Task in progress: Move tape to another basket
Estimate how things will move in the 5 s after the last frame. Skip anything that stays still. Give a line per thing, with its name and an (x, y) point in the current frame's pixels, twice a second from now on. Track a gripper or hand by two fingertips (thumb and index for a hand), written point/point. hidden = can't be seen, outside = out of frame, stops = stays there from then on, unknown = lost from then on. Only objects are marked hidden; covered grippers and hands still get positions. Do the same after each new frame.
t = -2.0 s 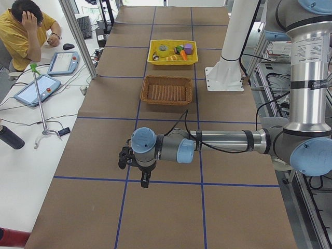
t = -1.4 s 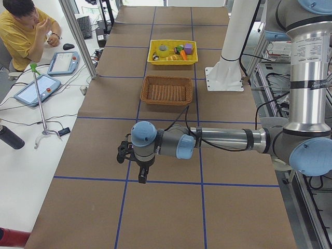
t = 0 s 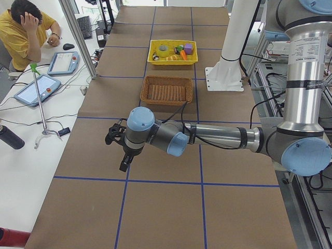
yellow tape roll: (163, 50) (163, 50) (164, 50) (164, 51) (165, 51) (163, 49) (156, 43) (150, 38) (147, 43) (148, 47) (150, 50)
hand on the left: (22, 18)/(26, 12) (21, 17)/(24, 12) (23, 19)/(26, 14) (35, 26)/(38, 24) (46, 33)/(51, 34) (53, 38)/(58, 40) (54, 39)/(59, 41) (54, 39)/(59, 41) stops
hand on the right: (48, 41)/(49, 44) (51, 41)/(53, 44) (53, 41)/(56, 44) (52, 41)/(54, 44) (51, 40)/(53, 43) (50, 39)/(53, 43) (51, 39)/(54, 43) (52, 39)/(55, 43) (55, 39)/(59, 43) stops
robot's left gripper: (124, 168)/(133, 151) (125, 167)/(134, 151) (125, 167)/(134, 151) (125, 167)/(134, 151) (125, 167)/(134, 151) (125, 167)/(134, 151) (124, 161)/(133, 145) (121, 130)/(129, 115) (129, 97)/(135, 82) (137, 77)/(143, 63) (146, 69)/(151, 56)
robot's right gripper: (154, 5)/(151, 2) (154, 21)/(151, 18) (159, 39)/(156, 35) (164, 47)/(161, 43) (165, 51)/(162, 48) (162, 48)/(161, 47) (154, 39)/(153, 38) (149, 37)/(148, 36) (147, 41)/(146, 40) (147, 50)/(146, 50) (150, 55)/(149, 54)

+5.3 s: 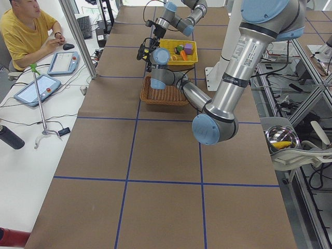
yellow tape roll: (151, 52) hidden hidden hidden hidden hidden hidden hidden hidden hidden (164, 92)
hand on the left: (56, 40)/(60, 41) (56, 41)/(60, 42) (56, 42)/(61, 43) (57, 42)/(63, 43) (61, 42)/(67, 44) (65, 42)/(72, 44) stops
hand on the right: (56, 39)/(60, 44) (56, 40)/(60, 44) (56, 40)/(61, 44) (56, 40)/(60, 44) (54, 40)/(58, 44) (52, 40)/(56, 44) (52, 39)/(55, 43) (52, 39)/(56, 43) (55, 37)/(58, 41) (64, 28)/(69, 31) (74, 19)/(79, 21)
robot's left gripper: (149, 67)/(153, 54) (150, 66)/(154, 53) (151, 65)/(155, 53) (152, 62)/(154, 55) (152, 63)/(153, 56) (153, 67)/(153, 59) (153, 75)/(152, 68) (157, 84)/(156, 77) (164, 88)/(163, 81) (165, 94)/(164, 81) (157, 95)/(158, 82)
robot's right gripper: (150, 56)/(150, 56) (152, 57)/(151, 57) (152, 57)/(151, 57) (154, 57)/(152, 56) (155, 49)/(151, 48) (143, 37)/(141, 35) (142, 25)/(139, 20) (150, 14)/(146, 9) (152, 12)/(149, 7) stops

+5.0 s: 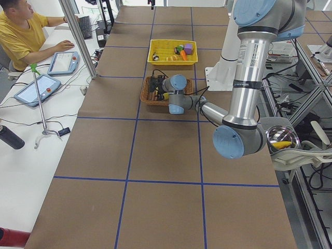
hand on the left: (66, 41)/(73, 44) (66, 41)/(73, 44) (66, 41)/(73, 44) (66, 41)/(73, 44) (66, 41)/(74, 44) (66, 41)/(73, 44) (66, 41)/(73, 44) (62, 38)/(68, 40) (55, 35)/(60, 36) (47, 31)/(51, 31) (40, 43)/(45, 43)
hand on the right: (75, 19)/(80, 20) (79, 18)/(86, 16) (80, 18)/(86, 16) (66, 28)/(70, 29) (52, 38)/(54, 42) (51, 39)/(53, 43) (51, 40)/(53, 43) (52, 39)/(54, 42) (52, 37)/(55, 40) (50, 39)/(52, 42) (50, 39)/(51, 43)
robot's left gripper: (156, 96)/(157, 83) (136, 118)/(139, 104) (127, 158)/(134, 142) (144, 187)/(148, 167) (151, 192)/(154, 172) (149, 186)/(149, 166) stops
robot's right gripper: (153, 12)/(149, 7) (156, 12)/(154, 8) (159, 9)/(157, 4) (161, 7)/(159, 3) stops

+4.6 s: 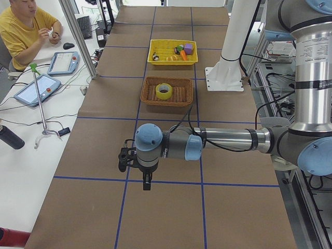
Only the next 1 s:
hand on the left: (45, 31)/(49, 30) (38, 47)/(44, 48) (32, 63)/(38, 66)

